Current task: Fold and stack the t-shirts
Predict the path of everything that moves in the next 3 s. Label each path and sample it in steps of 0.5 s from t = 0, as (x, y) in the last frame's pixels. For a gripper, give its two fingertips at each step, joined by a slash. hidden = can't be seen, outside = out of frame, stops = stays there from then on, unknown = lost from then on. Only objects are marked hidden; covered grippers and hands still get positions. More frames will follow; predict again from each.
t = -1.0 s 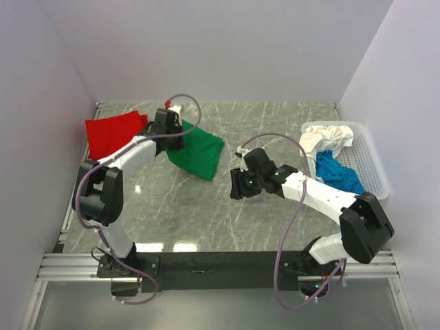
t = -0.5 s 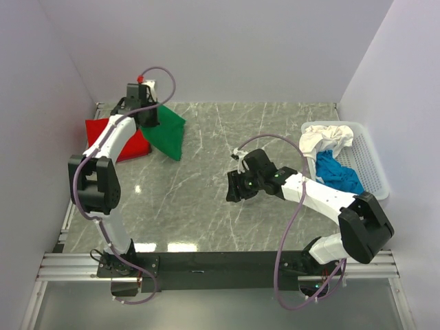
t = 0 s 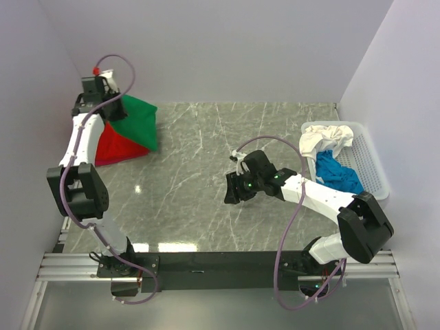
green folded t-shirt: (135, 122) (123, 124) (122, 127) (121, 130) stops
robot's left gripper: (126, 114)/(127, 114) (109, 119)/(110, 118) (92, 136)/(106, 131) (74, 131)/(97, 121) (92, 139)/(119, 127) (140, 165)/(164, 160) (144, 165)/(169, 162)
robot's right gripper: (225, 201)/(233, 198) (224, 203)/(231, 199) (224, 204)/(231, 200) (224, 203)/(232, 198) (230, 195)/(239, 191) (234, 181)/(244, 178) (235, 177)/(246, 175)

